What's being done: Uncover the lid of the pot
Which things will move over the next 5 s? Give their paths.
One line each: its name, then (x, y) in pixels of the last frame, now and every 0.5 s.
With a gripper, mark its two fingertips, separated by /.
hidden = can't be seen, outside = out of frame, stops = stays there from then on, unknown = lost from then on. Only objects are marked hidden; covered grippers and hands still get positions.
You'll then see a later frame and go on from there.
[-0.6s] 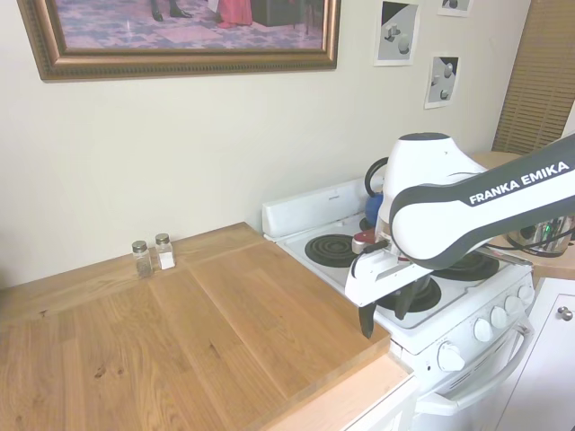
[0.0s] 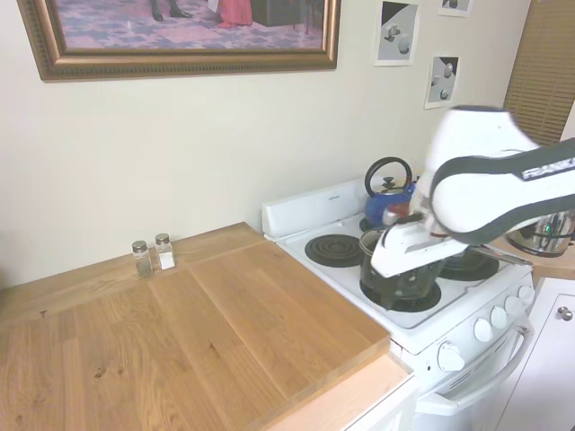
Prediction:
glass pot lid: (398, 243) (398, 243) (398, 243) (398, 243) (398, 243) (398, 243) (399, 242) (396, 227) (362, 200) (282, 218) (246, 254)
robot gripper: (387, 309)/(421, 295) (390, 258)/(427, 258) (393, 207)/(432, 220) (379, 217)/(418, 228) (385, 222)/(417, 228) (393, 226)/(411, 230) (398, 228)/(405, 229) (395, 215)/(401, 216) (358, 186)/(365, 185) (275, 205)/(281, 204) (241, 243)/(247, 242)

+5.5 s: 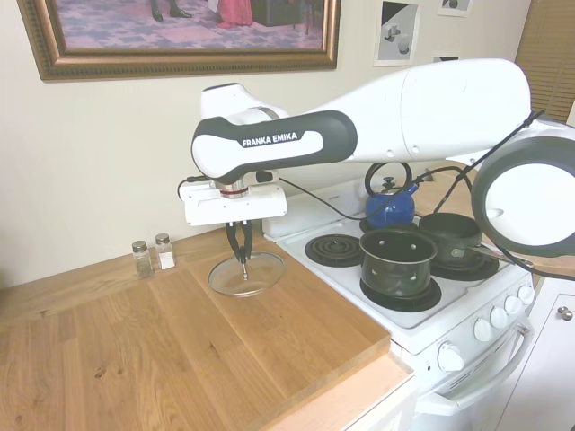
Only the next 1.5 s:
glass pot lid: (246, 273) (250, 286) (248, 290) (245, 293)
robot gripper: (242, 262)/(247, 261) (245, 275)/(251, 274) (244, 279)/(250, 278) (243, 283)/(248, 282)

